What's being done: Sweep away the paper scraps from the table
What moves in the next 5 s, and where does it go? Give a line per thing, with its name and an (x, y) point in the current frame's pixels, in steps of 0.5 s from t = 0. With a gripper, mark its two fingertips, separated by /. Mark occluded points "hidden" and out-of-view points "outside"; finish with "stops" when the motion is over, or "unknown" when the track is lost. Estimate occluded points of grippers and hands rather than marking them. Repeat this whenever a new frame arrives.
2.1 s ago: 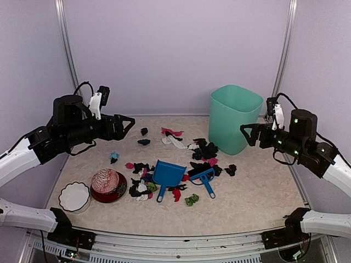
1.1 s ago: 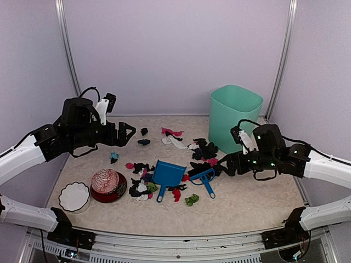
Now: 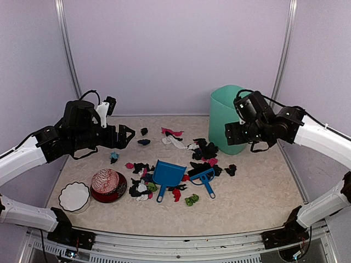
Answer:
mint green waste bin: (235, 118) (235, 118) (235, 118) (235, 118) (235, 118) (235, 118) (236, 114) (231, 110) (218, 112) (204, 113) (198, 110)
robot's left gripper: (114, 130)/(134, 133) (113, 130)/(133, 132) (113, 130)/(133, 132) (112, 130)/(133, 132) (112, 129)/(132, 132) (111, 129)/(132, 132) (112, 129)/(132, 131) (123, 108)/(142, 109) (145, 107)/(166, 110) (158, 104)/(180, 105) (162, 107)/(182, 108)
robot's right gripper: (226, 134)/(246, 131) (247, 96)/(267, 96) (257, 93)/(273, 94) (256, 95)/(267, 97) (256, 100)/(261, 101) (259, 100)/(259, 100) (262, 95)/(262, 95) (256, 89)/(256, 89) (238, 93)/(238, 93) (228, 85)/(228, 85) (223, 81)/(223, 81)

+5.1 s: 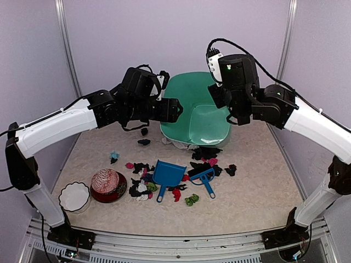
mint green waste bin: (197, 109) (197, 111) (196, 114) (195, 118) (185, 114) (154, 95) (127, 101) (112, 115) (108, 120) (109, 119) (110, 118)
robot's left gripper: (164, 109)/(182, 110) (169, 112)/(178, 113) (172, 113)/(172, 113) (172, 115)/(173, 115) (159, 110)/(159, 110) (126, 95)/(126, 94) (92, 103)/(92, 103) (81, 114)/(81, 114) (85, 119)/(85, 119) (86, 115)/(86, 115) (85, 113)/(94, 110)
robot's right gripper: (223, 80)/(223, 80) (222, 82)/(222, 82) (221, 84)/(221, 84) (212, 86)/(224, 81) (216, 72)/(242, 67) (230, 80)/(254, 78) (226, 119)/(247, 116) (222, 129)/(242, 126) (223, 131)/(242, 128) stops

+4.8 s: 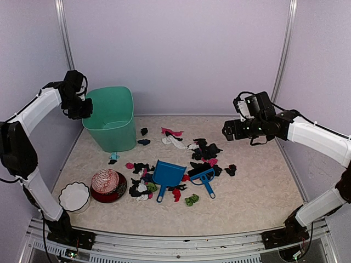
blue hand brush: (202, 178) (202, 178) (202, 178) (202, 178) (202, 178) (202, 178) (201, 178) (203, 178) (207, 165) (204, 159) (199, 158)
robot's left gripper: (87, 117)/(90, 116) (80, 110)/(98, 106) (68, 99)/(89, 92) (92, 105)/(112, 103) (113, 115)/(133, 120) (114, 121)/(134, 127) (111, 120)/(131, 126) (110, 121)/(131, 126) (111, 120)/(131, 125) (121, 124)/(140, 128) (135, 128)/(154, 132)
robot's right gripper: (223, 131)/(243, 128) (223, 132)/(242, 129) (215, 147)/(231, 144) (212, 179)/(225, 174) (206, 190)/(218, 187) (203, 191)/(213, 188) (204, 190)/(209, 188) (208, 190)/(211, 189) (213, 176)/(216, 175) (211, 170)/(214, 168) (207, 174)/(210, 171)

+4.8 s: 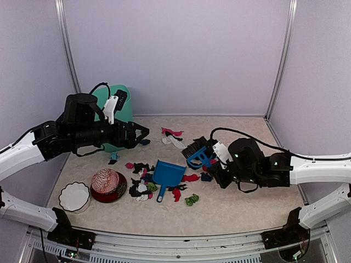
blue hand brush: (200, 156) (197, 160) (194, 164) (193, 164) (192, 164) (191, 163) (185, 160) (179, 156) (176, 149) (174, 144) (172, 142)
robot's left gripper: (129, 127)/(148, 131) (148, 135)/(165, 139) (170, 152)/(186, 156) (180, 164)/(194, 167) (186, 165)/(193, 166) (188, 165)/(189, 165) (187, 163)/(188, 163) (177, 158)/(178, 158) (171, 152)/(171, 152) (172, 145)/(173, 146) (170, 144)/(170, 144)
robot's right gripper: (208, 170)/(211, 168) (206, 177)/(208, 174) (205, 176)/(206, 172) (203, 173)/(204, 169) (202, 173)/(203, 169) (201, 172)/(202, 168) (201, 173)/(208, 154) (212, 158)/(224, 142) (213, 160)/(218, 151) (205, 146)/(202, 141) (197, 139)/(194, 137)

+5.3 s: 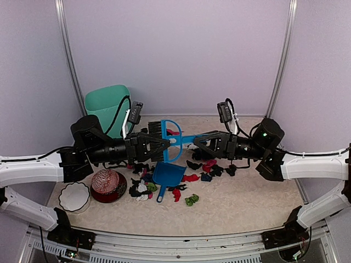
blue hand brush: (170, 141) (170, 142) (170, 142) (170, 142) (171, 144) (186, 139) (211, 139) (216, 143) (216, 146) stops
robot's left gripper: (169, 142)/(169, 143) (169, 144)/(169, 145) (168, 144)/(168, 144) (168, 144)/(168, 144) (165, 143)/(170, 147) (150, 140)/(161, 142) (155, 171)/(172, 172) (156, 196)/(172, 198) (156, 197)/(171, 199) (156, 196)/(168, 198) (160, 195)/(163, 195)
robot's right gripper: (194, 142)/(192, 140) (191, 141)/(189, 139) (189, 140)/(189, 140) (189, 141)/(189, 141) (187, 143)/(187, 143) (202, 136)/(202, 136) (226, 138)/(227, 138) (228, 142)/(229, 142) (228, 145)/(228, 145) stops

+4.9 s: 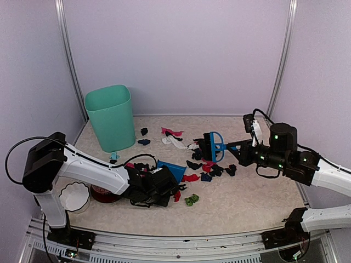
blue hand brush: (216, 147) (218, 147) (223, 146) (238, 143) (251, 145) (252, 147) (252, 148) stops
blue dustpan: (168, 176) (169, 175) (176, 163) (204, 188) (229, 204) (234, 198) (234, 200) (232, 204) stops
robot's left gripper: (159, 195)/(165, 196) (160, 194)/(162, 195) (163, 184)/(166, 185) (185, 209)/(187, 211) (206, 218)/(208, 220) (212, 209)/(214, 212) (212, 211)/(214, 213) (210, 209)/(216, 218) (200, 208)/(211, 224) (207, 206)/(217, 219) (210, 208)/(218, 218)
robot's right gripper: (228, 146)/(229, 146) (229, 146)/(230, 146) (234, 145)/(234, 145) (248, 142)/(248, 142) (259, 142)/(260, 142) (259, 146)/(259, 146) stops

